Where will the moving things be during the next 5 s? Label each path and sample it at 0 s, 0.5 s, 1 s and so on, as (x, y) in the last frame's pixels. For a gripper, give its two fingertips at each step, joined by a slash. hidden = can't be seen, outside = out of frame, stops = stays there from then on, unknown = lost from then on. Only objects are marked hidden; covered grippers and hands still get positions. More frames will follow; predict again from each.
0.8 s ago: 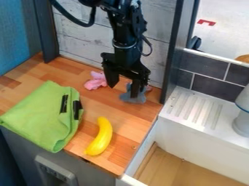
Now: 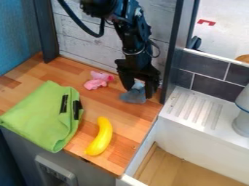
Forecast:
gray plush mouse: (135, 94) (133, 96) (132, 97) (130, 99) (120, 88) (79, 71) (43, 63) (25, 63) (27, 70) (30, 77) (32, 78)
black robot gripper: (129, 90)/(149, 98) (126, 94)/(145, 102) (123, 98)/(140, 106) (120, 102)/(136, 109) (111, 92)/(127, 98) (70, 75)/(87, 80) (33, 67)/(51, 71) (16, 68)/(34, 70) (17, 76)/(36, 77) (17, 81)/(38, 81) (24, 69)/(51, 67)

